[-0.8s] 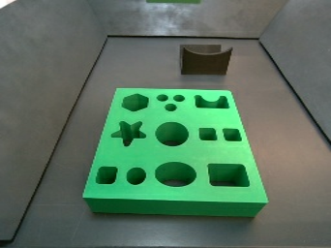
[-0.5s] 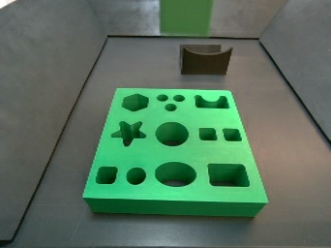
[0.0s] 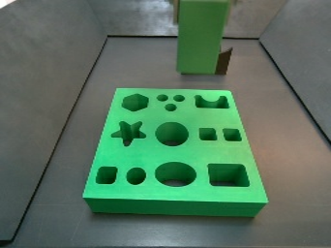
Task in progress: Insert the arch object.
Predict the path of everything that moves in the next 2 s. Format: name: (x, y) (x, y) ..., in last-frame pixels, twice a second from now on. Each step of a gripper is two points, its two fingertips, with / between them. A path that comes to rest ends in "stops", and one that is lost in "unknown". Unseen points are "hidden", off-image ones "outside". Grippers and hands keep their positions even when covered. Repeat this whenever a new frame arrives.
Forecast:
green arch block: (201, 33) (209, 52) (217, 71) (220, 77) (215, 90)
robot gripper: (176, 23)/(227, 24) (186, 44)/(233, 44) (196, 64)/(240, 63) (198, 70)/(241, 68) (195, 85)/(236, 84)

